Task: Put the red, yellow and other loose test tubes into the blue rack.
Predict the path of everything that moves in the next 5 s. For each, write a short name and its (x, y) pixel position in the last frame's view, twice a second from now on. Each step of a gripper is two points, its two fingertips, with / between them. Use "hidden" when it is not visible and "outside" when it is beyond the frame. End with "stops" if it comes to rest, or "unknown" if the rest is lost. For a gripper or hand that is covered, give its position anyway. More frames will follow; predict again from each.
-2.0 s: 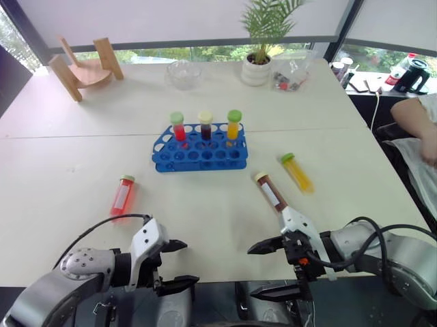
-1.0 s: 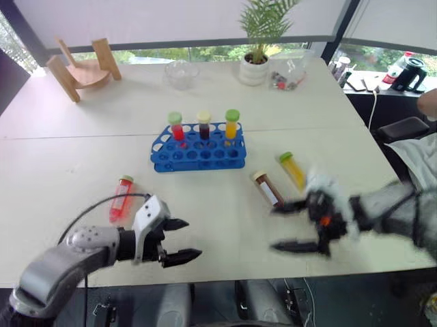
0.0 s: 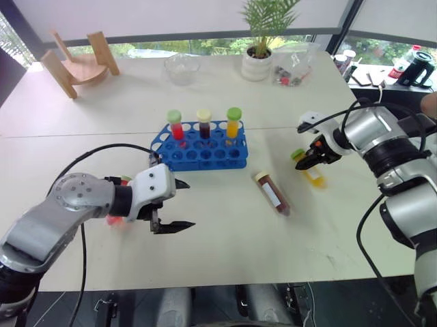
yellow test tube with green cap: (309, 169) (253, 114) (231, 131) (230, 137) (229, 143) (227, 144) (227, 144) (222, 144) (224, 144) (227, 144) (229, 144)
brown test tube with cream cap: (272, 193) (266, 191) (268, 191) (268, 191) (268, 191) (266, 190) (270, 187) (223, 186) (188, 151) (191, 140) (195, 134)
red test tube with green cap: (119, 201) (112, 203) (113, 202) (114, 201) (115, 200) (113, 202) (113, 202) (109, 204) (112, 202) stops
left gripper: (190, 187)/(196, 223) (156, 166)/(169, 195) (149, 165)/(161, 193) (152, 164)/(164, 192) (154, 163)/(167, 191) (195, 183)/(200, 218) (192, 185)/(201, 219) (160, 168)/(173, 197) (141, 151)/(157, 175) (137, 150)/(153, 174) (133, 150)/(150, 172)
right gripper: (300, 159)/(295, 168) (258, 99)/(242, 108) (236, 117)/(221, 121) (243, 114)/(222, 126) (251, 112)/(223, 131) (271, 176)/(256, 196) (269, 177)/(259, 189) (220, 176)/(213, 191) (192, 140)/(178, 154) (197, 133)/(181, 141) (202, 128)/(186, 132)

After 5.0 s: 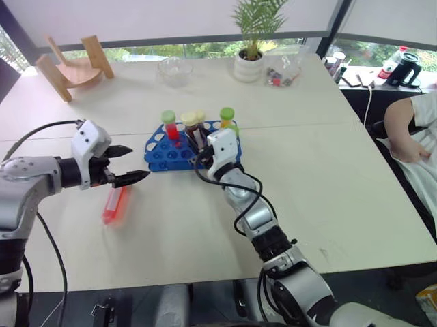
brown test tube with cream cap: (195, 134) (196, 139) (197, 143) (197, 147) (200, 146) (207, 146) stops
red test tube with green cap: (114, 200) (113, 201) (113, 201) (112, 202) (115, 200) (128, 179) (167, 127) (181, 132) (178, 135) (178, 138) (174, 145)
left gripper: (133, 150)/(150, 172) (125, 156)/(137, 173) (116, 163)/(124, 174) (109, 176)/(113, 182) (127, 183)/(133, 196) (134, 170)/(138, 173) (162, 114)/(176, 120) (176, 120)/(190, 126) (172, 123)/(187, 130) (171, 126)/(188, 135) (164, 133)/(189, 150)
right gripper: (202, 128)/(186, 132) (200, 140)/(190, 156) (197, 152)/(194, 180) (198, 186)/(201, 232) (187, 185)/(187, 231) (202, 188)/(200, 230) (222, 174)/(216, 211) (235, 169)/(227, 203) (230, 165)/(222, 199) (225, 162)/(216, 196) (225, 163)/(214, 196)

